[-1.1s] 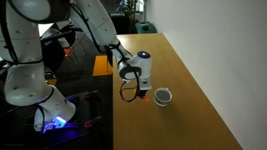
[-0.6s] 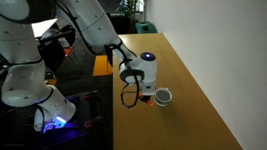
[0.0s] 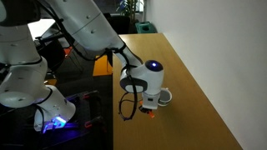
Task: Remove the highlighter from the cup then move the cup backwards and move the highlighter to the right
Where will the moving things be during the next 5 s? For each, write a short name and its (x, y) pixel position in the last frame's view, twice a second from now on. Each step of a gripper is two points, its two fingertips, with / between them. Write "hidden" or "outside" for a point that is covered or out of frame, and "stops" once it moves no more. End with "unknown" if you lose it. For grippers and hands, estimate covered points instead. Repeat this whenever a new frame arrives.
orange highlighter: (147, 109) (151, 118) (154, 127) (159, 129) (163, 132) (167, 135) (169, 135) (166, 135) stops
gripper: (148, 112)/(150, 110) (149, 120)/(152, 118) (153, 130)/(156, 129) (159, 139)/(162, 138) (164, 140)/(167, 139) (167, 138)/(170, 138) (168, 138)/(171, 138) (165, 138)/(176, 136) (165, 137)/(179, 135) (161, 130)/(175, 127) (152, 118)/(164, 111)

